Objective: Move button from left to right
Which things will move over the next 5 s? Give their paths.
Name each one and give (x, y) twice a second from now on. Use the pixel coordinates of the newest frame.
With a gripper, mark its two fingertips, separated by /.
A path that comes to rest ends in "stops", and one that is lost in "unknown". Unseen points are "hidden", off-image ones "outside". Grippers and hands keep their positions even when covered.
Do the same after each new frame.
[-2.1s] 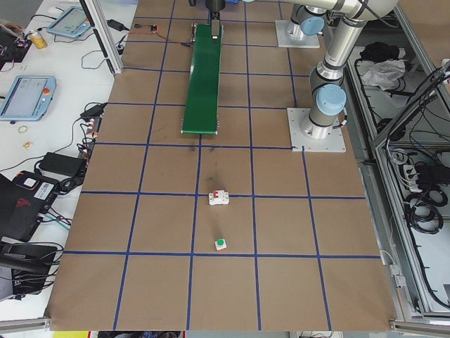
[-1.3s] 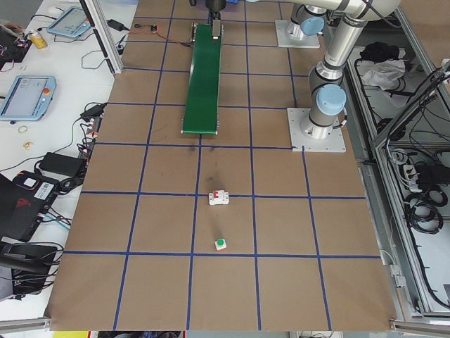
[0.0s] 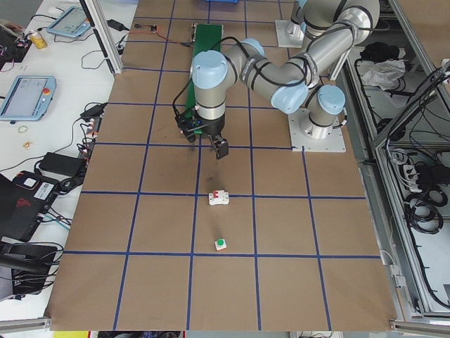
white push button with green cap: (221, 244) (221, 244) (221, 244) (221, 244) (221, 244) (221, 244) (221, 244) (218, 226) (213, 183) (210, 141) (216, 101)
robot's left gripper: (220, 155)/(207, 137) (220, 212)/(210, 191) (225, 240)/(217, 217) (227, 253)/(220, 229) (226, 257)/(220, 233) (225, 254)/(222, 242) (224, 251)/(222, 244) (222, 245)/(220, 239) (215, 200)/(211, 195) (218, 137)/(213, 135) (218, 100)/(218, 100)

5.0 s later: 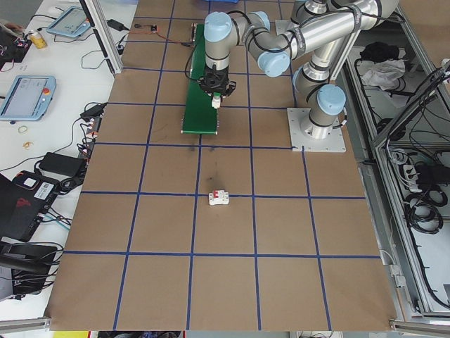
white push button with green cap: (216, 101) (206, 104) (198, 107) (196, 110) (194, 114) (193, 117) hidden hidden hidden (200, 80) (200, 74)
robot's left gripper: (218, 101)/(218, 101) (205, 100)/(205, 100) (198, 107)/(198, 107) (192, 115)/(192, 115) (192, 117)/(192, 117) (197, 117)/(193, 117) (205, 117)/(189, 116) (205, 118)/(190, 116) (203, 108)/(187, 98) (203, 63)/(193, 50) (206, 35)/(202, 21)
robot's right gripper: outside outside outside outside outside outside outside outside (225, 1)/outside (209, 33)/(207, 24) (205, 43)/(204, 34)

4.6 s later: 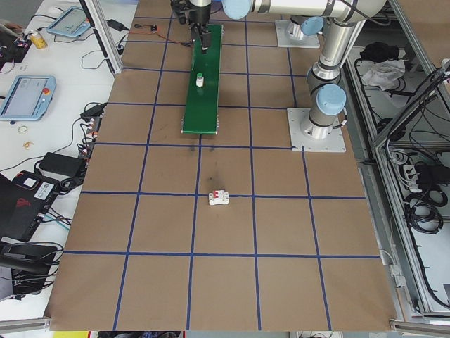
white push button with green cap: (200, 80) (201, 71) (202, 62) (203, 54) (204, 46) (204, 39) (203, 22) hidden hidden hidden hidden
robot's left gripper: (204, 52)/(196, 38) (208, 31)/(204, 17) (209, 26)/(207, 12) (211, 26)/(208, 12) (213, 26)/(211, 12) stops
robot's right gripper: (206, 39)/(205, 30) (205, 43)/(204, 35) (206, 38)/(208, 35) (206, 38)/(209, 35) (202, 44)/(206, 41) (205, 47)/(205, 47) (211, 36)/(211, 36) outside outside outside outside

